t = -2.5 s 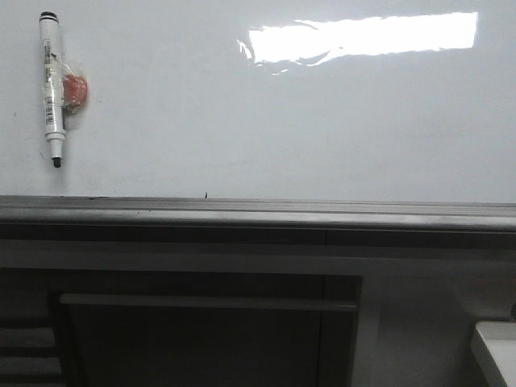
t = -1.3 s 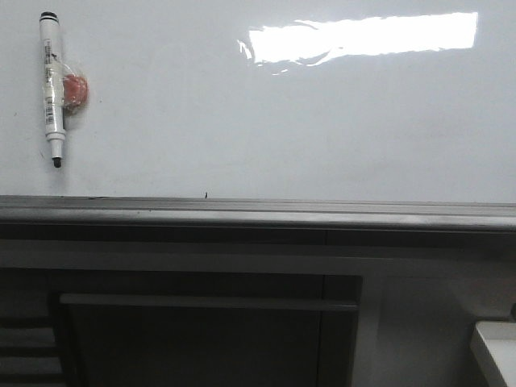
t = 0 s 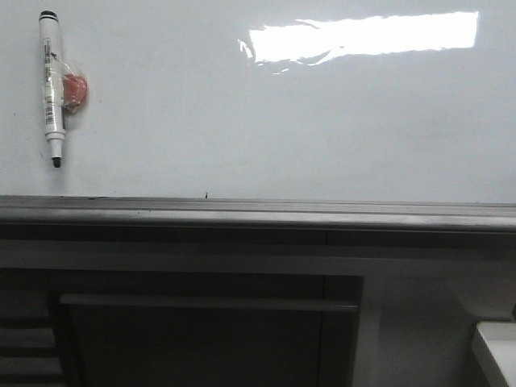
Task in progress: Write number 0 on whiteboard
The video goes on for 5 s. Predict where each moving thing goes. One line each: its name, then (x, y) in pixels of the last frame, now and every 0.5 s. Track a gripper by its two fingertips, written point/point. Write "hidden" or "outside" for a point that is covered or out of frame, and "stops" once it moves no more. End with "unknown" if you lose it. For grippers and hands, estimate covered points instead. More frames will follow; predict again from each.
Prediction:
white marker with taped red magnet: (53, 89) (53, 89) (53, 89) (53, 89) (54, 89) (124, 89) (241, 134) (326, 156) (322, 157) (322, 157) (317, 135)
left gripper: outside outside outside (55, 109)/(36, 105) (76, 119)/(59, 112) (133, 139)/(118, 127) (213, 197)/(199, 168) (278, 211)/(264, 173) (275, 212)/(261, 173) (277, 213)/(262, 174) outside
right gripper: outside outside outside outside outside outside outside outside (408, 127)/(405, 105) (368, 135)/(364, 115) (365, 111)/(362, 92)

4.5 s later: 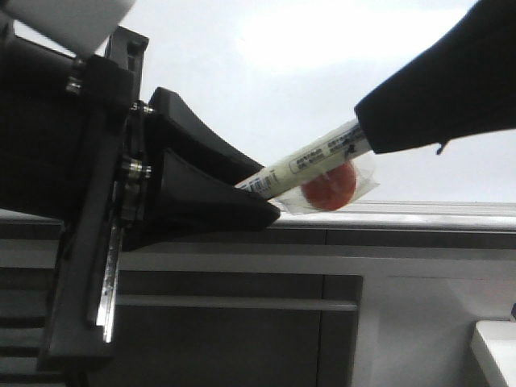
white marker with taped red magnet: (322, 157) (317, 135) (311, 113) (268, 120) (281, 80) (303, 48) (317, 66) (277, 99) (273, 67) (278, 93) (266, 79)
left gripper: (277, 213)/(262, 174) outside outside outside outside outside outside outside outside (206, 111)/(168, 36) (217, 114)/(187, 58)
right gripper: (368, 135)/(364, 115) (365, 111)/(362, 92) (363, 87)/(360, 69) (299, 97)/(297, 81) (308, 56)/(306, 41) (334, 22)/(331, 9) (350, 39)/(347, 27) (305, 70)/(302, 57) (306, 33)/(302, 16) (322, 49)/(315, 30) outside

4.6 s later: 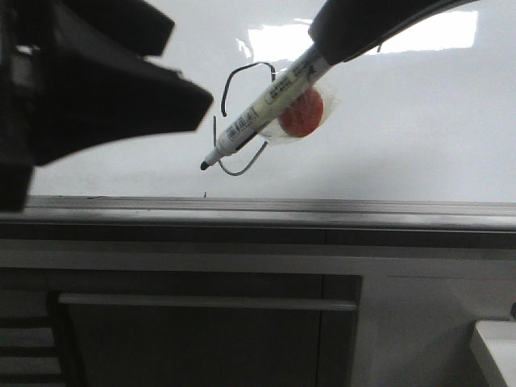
white marker with taped red magnet: (279, 98) (262, 74) (246, 51) (143, 67) (69, 83) stops
left gripper: (206, 111)/(168, 36) (220, 114)/(192, 64) (235, 117)/(217, 91) (153, 122)/(146, 78) (92, 125)/(92, 65) (96, 111)/(86, 52) (96, 90)/(73, 32) outside outside outside outside

